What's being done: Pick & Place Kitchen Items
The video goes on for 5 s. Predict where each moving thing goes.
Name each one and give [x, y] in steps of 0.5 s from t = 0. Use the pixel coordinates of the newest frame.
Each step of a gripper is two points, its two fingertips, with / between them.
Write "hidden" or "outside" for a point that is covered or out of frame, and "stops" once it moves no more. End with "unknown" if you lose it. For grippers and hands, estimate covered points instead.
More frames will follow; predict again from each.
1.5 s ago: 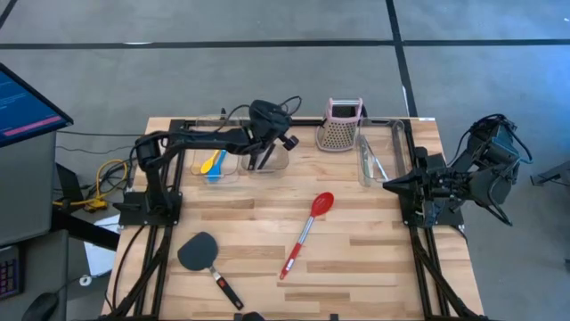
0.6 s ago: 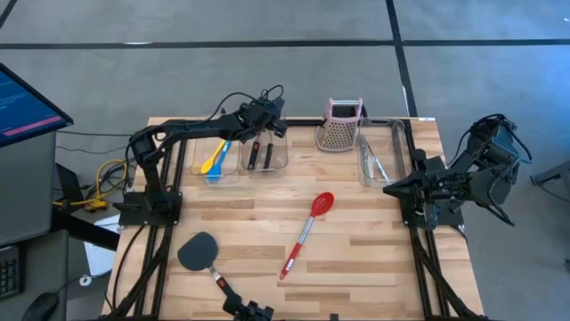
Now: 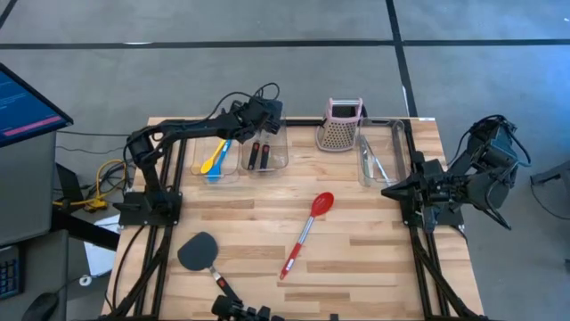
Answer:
robot's left gripper: [255, 108]/[266, 112] [255, 91]/[264, 95] [248, 101]/[251, 106] [253, 142]/[252, 149] [262, 172]/[260, 180] [272, 191]/[270, 200] stops
robot's right gripper: [382, 192]/[382, 192] [382, 192]/[382, 192] [382, 192]/[382, 192] [379, 196]/[379, 196] [352, 204]/[352, 204] [344, 199]/[344, 199] [328, 193]/[328, 193] [326, 194]/[326, 194] [324, 196]/[323, 190] [323, 200]/[321, 188] [329, 203]/[327, 194]

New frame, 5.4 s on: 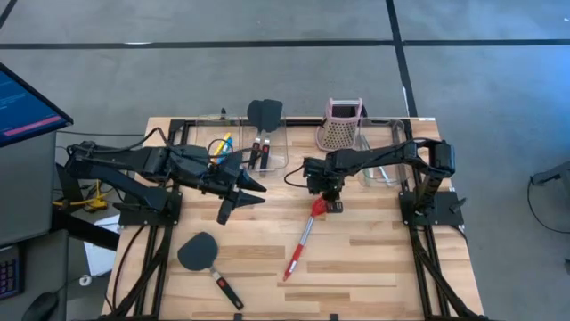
red slotted spoon: [307, 232] [298, 219] [293, 213] [291, 209] [288, 203] [287, 202] [292, 194] [297, 187] [275, 157] [255, 141] [255, 143]
robot's left gripper: [266, 191]/[265, 199] [255, 180]/[258, 186] [271, 195]/[274, 198] [282, 206]/[285, 209] [282, 212]/[285, 215] [283, 213]/[284, 213] [283, 213]/[284, 213] [290, 203]/[290, 203] [276, 173]/[277, 174] [258, 158]/[258, 159] [257, 158]/[258, 159]
robot's right gripper: [326, 200]/[326, 199] [324, 194]/[324, 194] [322, 185]/[322, 185] [321, 184]/[321, 183] [317, 179]/[317, 179] [319, 179]/[319, 179] [325, 182]/[325, 176] [331, 166]/[332, 160] [352, 149]/[352, 149] [351, 168]/[351, 168] [357, 166]/[357, 166]

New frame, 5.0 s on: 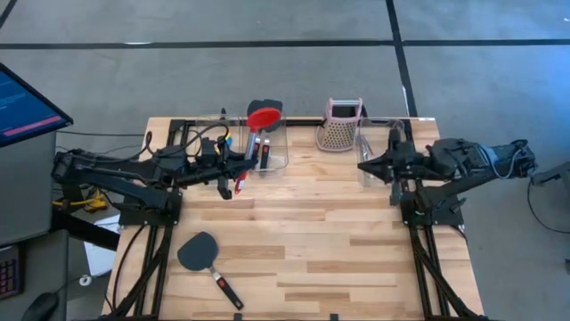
red slotted spoon: [255, 143] [242, 121] [229, 111] [222, 110] [217, 123] [222, 131] stops
robot's left gripper: [257, 158]/[258, 159] [247, 135]/[248, 136] [230, 121]/[231, 121] [222, 119]/[223, 120] [217, 134]/[217, 134] [212, 136]/[218, 137] [226, 118]/[230, 123] [236, 134]/[236, 134] [252, 143]/[252, 143] [253, 175]/[253, 175] [243, 234]/[243, 234]

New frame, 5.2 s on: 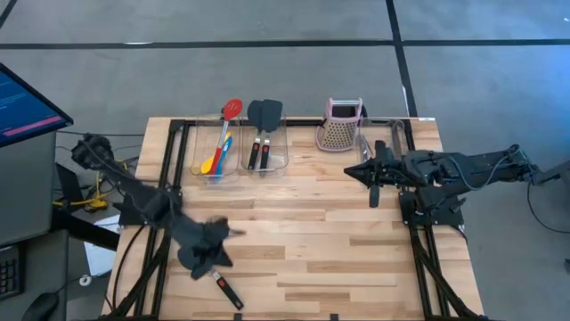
wide black spatula: [209, 266] [209, 266] [219, 261] [235, 253] [251, 246] [258, 240] [257, 243] [258, 242] [262, 237] [269, 232] [279, 226]
robot's left gripper: [232, 263]/[232, 263] [222, 290]/[222, 290] [207, 292]/[207, 292] [212, 271]/[212, 271] [248, 251]/[248, 251] [279, 240]/[279, 240] [276, 233]/[276, 233] [247, 255]/[247, 255] [259, 256]/[259, 256] [284, 232]/[284, 232] [289, 234]/[289, 234]

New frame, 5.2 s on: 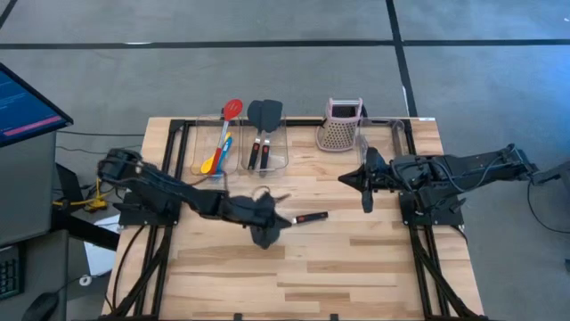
wide black spatula: [282, 224] [282, 224] [282, 224] [282, 224] [282, 224] [282, 223] [282, 219] [284, 218] [289, 190] [298, 157] [304, 134]
robot's left gripper: [291, 226]/[291, 226] [270, 192]/[270, 192] [264, 188]/[264, 188] [264, 188]/[264, 188] [264, 188]/[264, 188] [264, 188]/[264, 188] [264, 188]/[264, 188] [264, 188]/[264, 188] [264, 188]/[264, 188] [266, 179]/[266, 179] [268, 162]/[270, 164]
robot's right gripper: [339, 179]/[339, 178] [320, 182]/[320, 182] [309, 206]/[309, 206] [308, 219]/[308, 211] [311, 227]/[311, 214] [310, 224]/[310, 215] [310, 223]/[310, 217] [311, 221]/[311, 216] [312, 203]/[313, 198] [321, 176]/[324, 171] [324, 155]/[328, 151]

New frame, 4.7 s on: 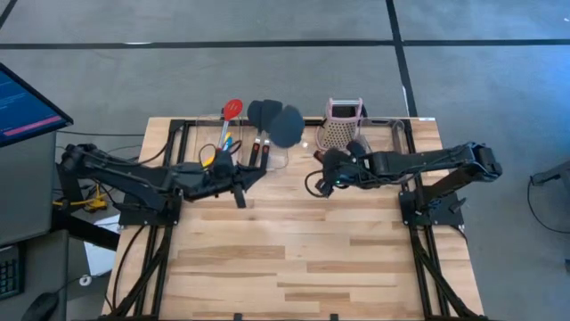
wide black spatula: [303, 143] [305, 128] [306, 124] [298, 134] [293, 141] [289, 147] [289, 148] [289, 148] [280, 139] [274, 134] [267, 128]
robot's left gripper: [266, 169]/[266, 170] [275, 156]/[279, 159] [284, 145]/[290, 150] [297, 142]/[302, 150] [298, 142]/[303, 151] [297, 139]/[301, 147] [299, 143]/[299, 143] [299, 143]/[299, 143] [297, 137]/[297, 138] [290, 137]/[290, 137] [276, 127]/[276, 127]
robot's right gripper: [323, 166]/[327, 162] [321, 153]/[326, 148] [319, 148]/[325, 144] [316, 152]/[322, 148] [314, 161]/[319, 156] [310, 166]/[314, 160] [310, 166]/[314, 160] [309, 168]/[313, 161] [307, 180]/[316, 165] [319, 177]/[327, 163] [350, 159]/[351, 158]

